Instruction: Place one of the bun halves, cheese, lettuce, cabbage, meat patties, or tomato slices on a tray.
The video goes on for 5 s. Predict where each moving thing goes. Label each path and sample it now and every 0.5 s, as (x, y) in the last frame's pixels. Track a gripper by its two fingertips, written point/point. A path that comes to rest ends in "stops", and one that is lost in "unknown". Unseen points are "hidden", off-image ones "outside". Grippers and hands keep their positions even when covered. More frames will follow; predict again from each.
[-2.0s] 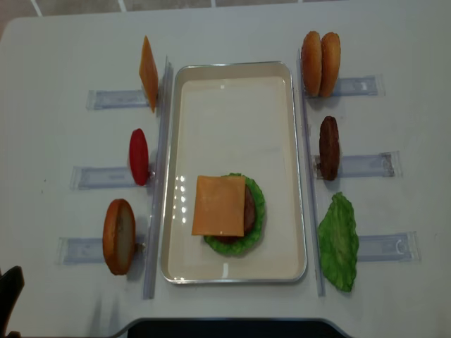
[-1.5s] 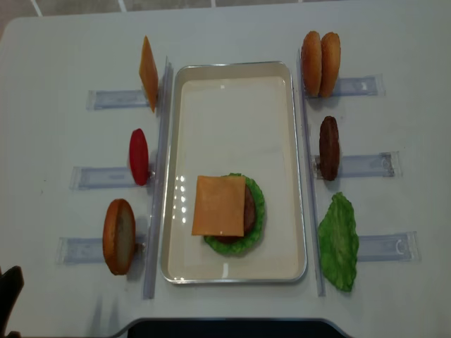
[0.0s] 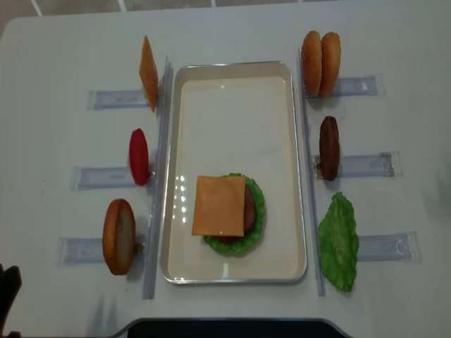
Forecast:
right gripper: outside outside outside outside outside outside outside (310, 26)/(343, 21) (304, 42)/(336, 38) (297, 45)/(328, 41) (295, 44)/(325, 41)

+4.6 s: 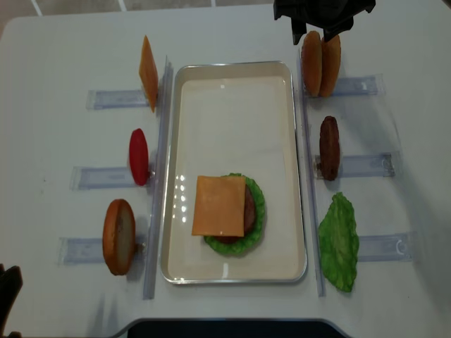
sesame top bun half: (311, 63) (311, 63) (311, 63) (311, 65) (311, 63) (311, 49) (291, 27) (283, 28) (265, 68) (248, 108) (233, 162)
right gripper: (295, 45)/(326, 41) (295, 44)/(325, 41) (295, 57)/(325, 54) (302, 61)/(322, 57) (303, 58)/(322, 54) (304, 40)/(323, 36) (284, 15)/(302, 13) (276, 12)/(294, 13) (263, 51)/(278, 54) (250, 91)/(261, 95) (237, 148)/(247, 152)

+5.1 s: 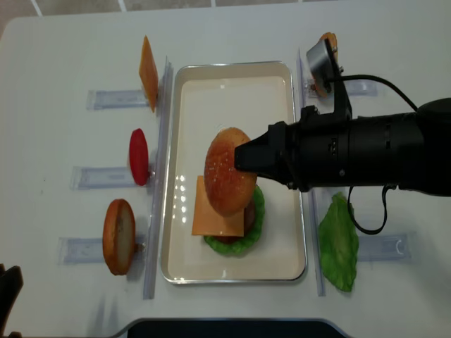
sesame top bun half: (230, 172) (223, 185) (220, 194) (221, 197) (221, 198) (221, 199) (220, 200) (219, 202) (219, 203) (222, 203) (224, 203)
right gripper: (235, 158)/(245, 162) (225, 172)/(235, 175) (220, 181)/(231, 184) (221, 183)/(232, 187) (221, 184)/(232, 188) (220, 185)/(231, 189) (220, 185)/(231, 189) (219, 186)/(230, 189) (219, 184)/(232, 189) (218, 181)/(237, 190) (217, 180)/(242, 190)

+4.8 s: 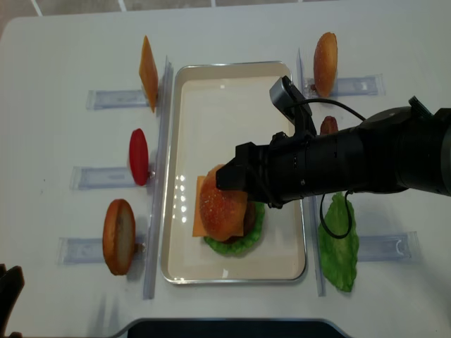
right gripper: (216, 180)/(241, 190) (219, 180)/(244, 191) (222, 178)/(247, 190) (227, 173)/(250, 184) (232, 165)/(254, 177) (230, 132)/(254, 145) (267, 103)/(291, 114) (318, 97)/(346, 102) (384, 122)/(422, 121) (425, 133)/(450, 132) (441, 138)/(450, 138)

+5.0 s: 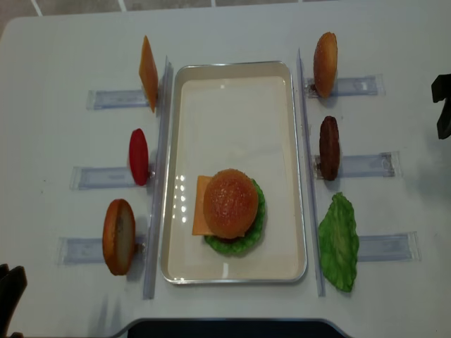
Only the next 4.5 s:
right gripper: (440, 138)/(450, 137) (450, 142)/(450, 142) outside outside outside outside outside outside outside outside

